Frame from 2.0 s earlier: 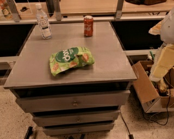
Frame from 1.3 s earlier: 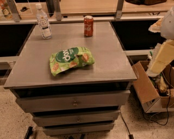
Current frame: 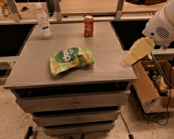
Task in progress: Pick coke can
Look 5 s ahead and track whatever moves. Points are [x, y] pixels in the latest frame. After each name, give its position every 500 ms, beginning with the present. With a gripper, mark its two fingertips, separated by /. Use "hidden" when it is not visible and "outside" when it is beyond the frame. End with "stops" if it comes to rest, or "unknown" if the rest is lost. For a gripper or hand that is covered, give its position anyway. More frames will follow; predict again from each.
robot gripper with yellow fingers: [123, 64]/[144, 30] [115, 61]/[140, 32] [113, 54]/[140, 30] [112, 50]/[140, 28] [110, 49]/[139, 28] [104, 48]/[132, 29] [98, 46]/[126, 29] [94, 41]/[119, 26] [88, 34]/[112, 21] [88, 34]/[111, 22] [88, 33]/[110, 22]

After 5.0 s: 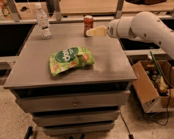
robot gripper with yellow fingers: [88, 33]/[110, 22] [86, 32]/[105, 21] [83, 30]/[100, 20] [83, 31]/[99, 20] [82, 31]/[95, 19] [80, 30]/[93, 18] [79, 27]/[90, 17] [81, 25]/[87, 18] [82, 24]/[85, 18] [81, 26]/[86, 19] [82, 27]/[86, 20]

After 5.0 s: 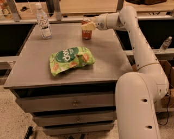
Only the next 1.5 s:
red coke can: [87, 29] [87, 28] [88, 25] [89, 23]
robot gripper with yellow fingers: [82, 27]/[86, 20] [82, 27]/[86, 20] [83, 24]/[87, 17] [84, 22]/[88, 14]

